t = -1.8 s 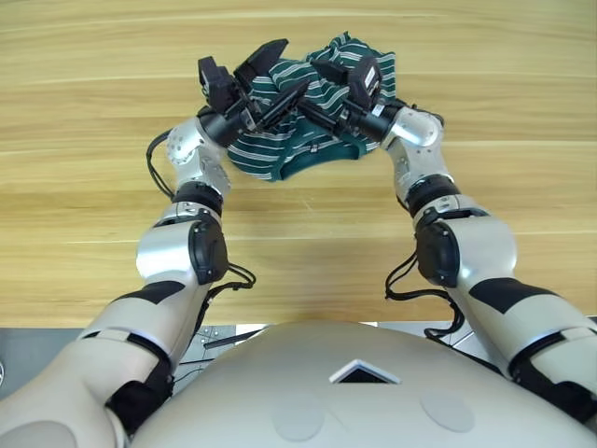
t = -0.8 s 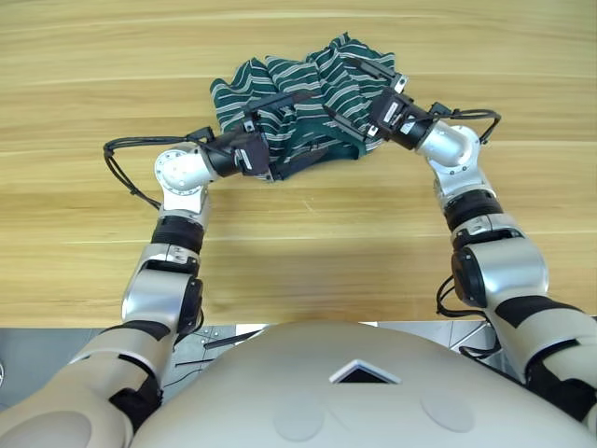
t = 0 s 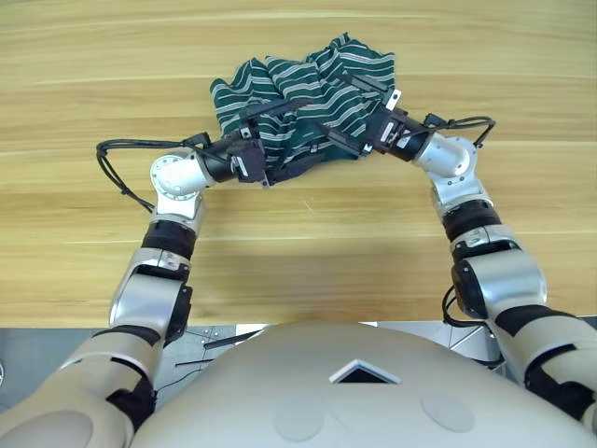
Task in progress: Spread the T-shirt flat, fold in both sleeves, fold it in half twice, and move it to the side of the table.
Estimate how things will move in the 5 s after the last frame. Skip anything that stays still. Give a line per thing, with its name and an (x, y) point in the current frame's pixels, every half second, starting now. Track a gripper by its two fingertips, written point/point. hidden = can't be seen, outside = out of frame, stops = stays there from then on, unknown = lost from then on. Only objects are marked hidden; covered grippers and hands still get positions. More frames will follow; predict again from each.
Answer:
green striped T-shirt: (305, 110) (305, 110) (305, 110) (305, 111) (305, 111) (311, 92) (318, 72) (321, 54) (319, 37) (317, 20) (321, 90)
left gripper: (313, 101)/(326, 155) (278, 147)/(278, 190) (261, 152)/(260, 189) (261, 147)/(260, 184) (257, 155)/(255, 172) (239, 96)/(239, 109) (221, 37)/(222, 47) (206, 6)/(209, 13) (197, 15)/(200, 22) (188, 24)/(190, 31) (214, 129)/(215, 133)
right gripper: (337, 76)/(315, 123) (372, 129)/(362, 168) (401, 105)/(388, 143) (381, 111)/(371, 150) (385, 107)/(375, 147) (424, 68)/(416, 95) (463, 28)/(457, 44) (487, 14)/(484, 22) (491, 38)/(488, 45) (494, 62)/(492, 67) (445, 150)/(445, 155)

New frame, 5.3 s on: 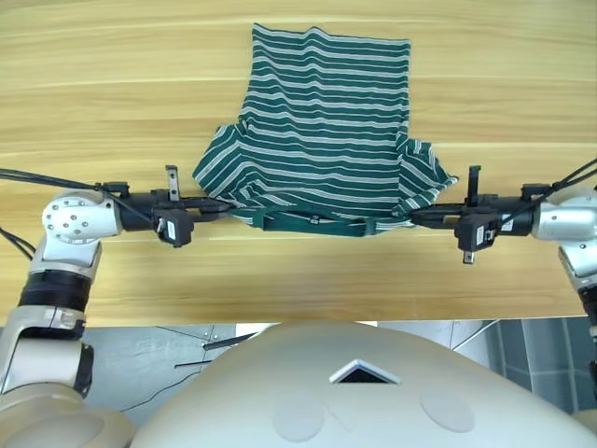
green striped T-shirt: (325, 145) (317, 158) (314, 166) (315, 168) (315, 168) (319, 168) (327, 167) stops
left gripper: (235, 205)/(235, 209) (231, 226)/(230, 230) (231, 238)/(229, 252) (230, 217)/(228, 238) (229, 181)/(231, 194) (236, 187)/(236, 191) (239, 191)/(239, 194) (240, 189)/(240, 192) (213, 182)/(215, 196) (187, 173)/(190, 198) (197, 171)/(196, 191)
right gripper: (409, 213)/(409, 217) (397, 246)/(397, 251) (396, 256)/(397, 274) (410, 223)/(410, 249) (424, 188)/(421, 201) (426, 202)/(426, 205) (443, 201)/(443, 204) (449, 186)/(449, 190) (446, 183)/(446, 187) (441, 184)/(441, 187) (438, 187)/(438, 190)

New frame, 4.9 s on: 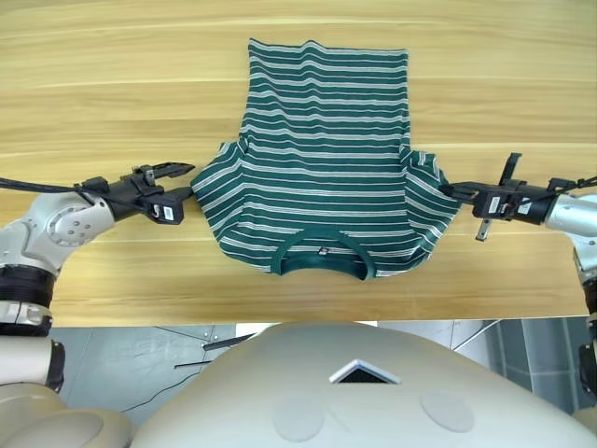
left gripper: (195, 166)/(195, 189) (203, 190)/(202, 197) (205, 188)/(204, 196) (217, 180)/(216, 187) (238, 168)/(237, 176) (257, 167)/(255, 174) (275, 175)/(274, 181) (282, 171)/(281, 178) (292, 170)/(290, 189) (272, 164)/(272, 204) (257, 162)/(261, 219)
right gripper: (438, 187)/(438, 190) (438, 187)/(438, 190) (434, 189)/(434, 192) (430, 189)/(430, 193) (424, 189)/(424, 193) (419, 190)/(419, 194) (416, 190)/(416, 194) (414, 189)/(414, 193) stops

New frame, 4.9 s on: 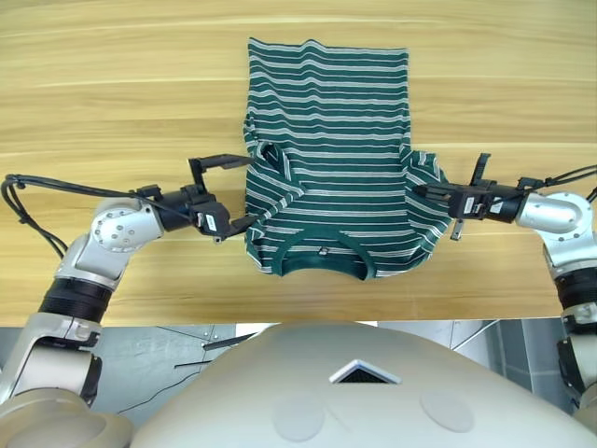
left gripper: (256, 160)/(258, 217) (264, 174)/(270, 230) (262, 183)/(266, 235) (261, 178)/(268, 233) (261, 174)/(270, 231) (262, 174)/(271, 231) (263, 174)/(272, 231) (264, 174)/(274, 230) stops
right gripper: (411, 188)/(411, 191) (411, 188)/(411, 191) (411, 167)/(409, 173) (464, 166)/(451, 191) (481, 173)/(464, 204) (467, 185)/(459, 206) (457, 187)/(457, 198) (444, 179)/(445, 187) (413, 179)/(414, 186) (386, 185)/(387, 192) (373, 189)/(375, 198)

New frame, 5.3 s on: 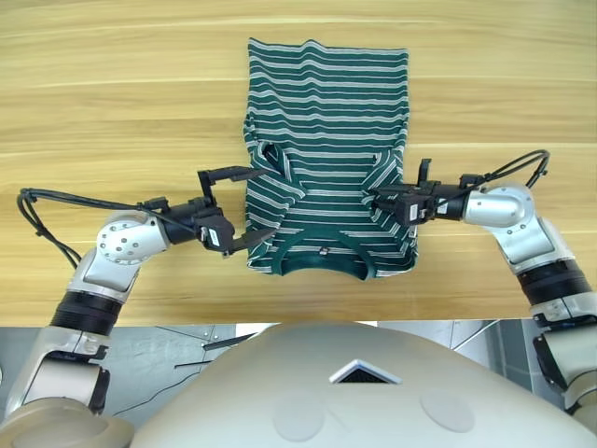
green striped T-shirt: (327, 161) (326, 161) (326, 161) (326, 161) (326, 161) (326, 162) (326, 162) (326, 162) (327, 165) (328, 175) (328, 190)
left gripper: (268, 172)/(277, 229) (269, 172)/(278, 229) (269, 172)/(278, 229) (203, 80)/(248, 163) (212, 178)/(228, 238) (234, 217)/(239, 271) (253, 221)/(254, 270) (261, 237)/(261, 266) (260, 249)/(259, 262) (256, 259)/(256, 269) (255, 272)/(254, 279)
right gripper: (369, 189)/(371, 201) (366, 174)/(362, 207) (429, 155)/(407, 214) (476, 164)/(446, 221) (449, 200)/(431, 253) (421, 218)/(410, 272) (408, 224)/(402, 271) (404, 240)/(402, 264) (401, 251)/(403, 259) (408, 260)/(410, 268) (416, 269)/(419, 277)

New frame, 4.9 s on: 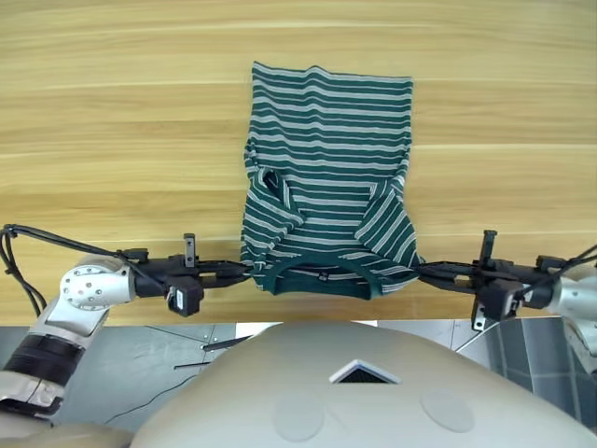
green striped T-shirt: (329, 184) (326, 177) (326, 144) (325, 124) (320, 124) (318, 123) (317, 118) (319, 123) (312, 161) stops
left gripper: (254, 268)/(253, 274) (252, 239)/(251, 247) (242, 135)/(243, 144) (237, 64)/(240, 72) (243, 80)/(245, 86) (214, 65)/(238, 69) (143, 11)/(218, 12) (159, 0)/(219, 0) (175, 0)/(228, 0) (189, 0)/(242, 13) (225, 18)/(258, 90)
right gripper: (413, 268)/(416, 275) (431, 216)/(434, 224) (436, 125)/(436, 133) (423, 70)/(421, 78) (404, 78)/(402, 85) (407, 75)/(396, 83) (432, 38)/(396, 51) (422, 97)/(394, 144) (366, 179)/(354, 242) (393, 76)/(360, 168) (383, 66)/(361, 126)

